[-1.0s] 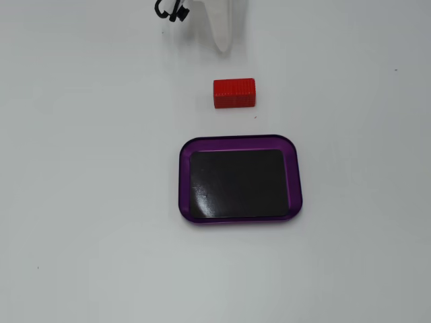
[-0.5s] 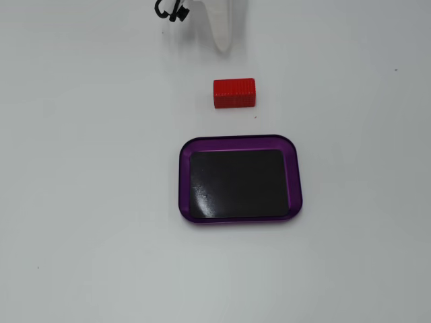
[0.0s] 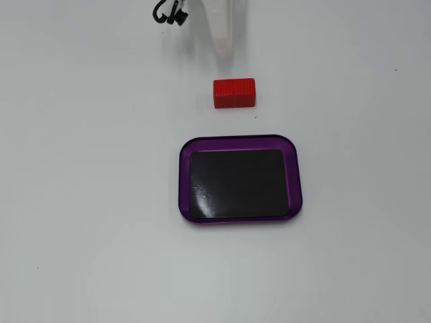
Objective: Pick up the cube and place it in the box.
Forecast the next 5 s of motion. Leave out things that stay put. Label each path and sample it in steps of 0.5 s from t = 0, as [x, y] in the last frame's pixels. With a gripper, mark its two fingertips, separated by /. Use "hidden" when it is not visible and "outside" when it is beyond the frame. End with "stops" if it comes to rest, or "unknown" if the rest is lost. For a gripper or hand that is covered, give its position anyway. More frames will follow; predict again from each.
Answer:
red block: [234, 93] [234, 93] [234, 93] [234, 93] [229, 78] [224, 62] [218, 47] [215, 132] [222, 177] [236, 196] [236, 196]
white robot gripper: [224, 59]/[226, 54] [220, 72]/[225, 57] [219, 104]/[224, 78] [218, 113]/[223, 86] [211, 96]/[217, 73] [204, 80]/[211, 60] [197, 63]/[205, 47] [197, 148]/[205, 129] [202, 176]/[209, 158] [210, 167]/[217, 152] outside

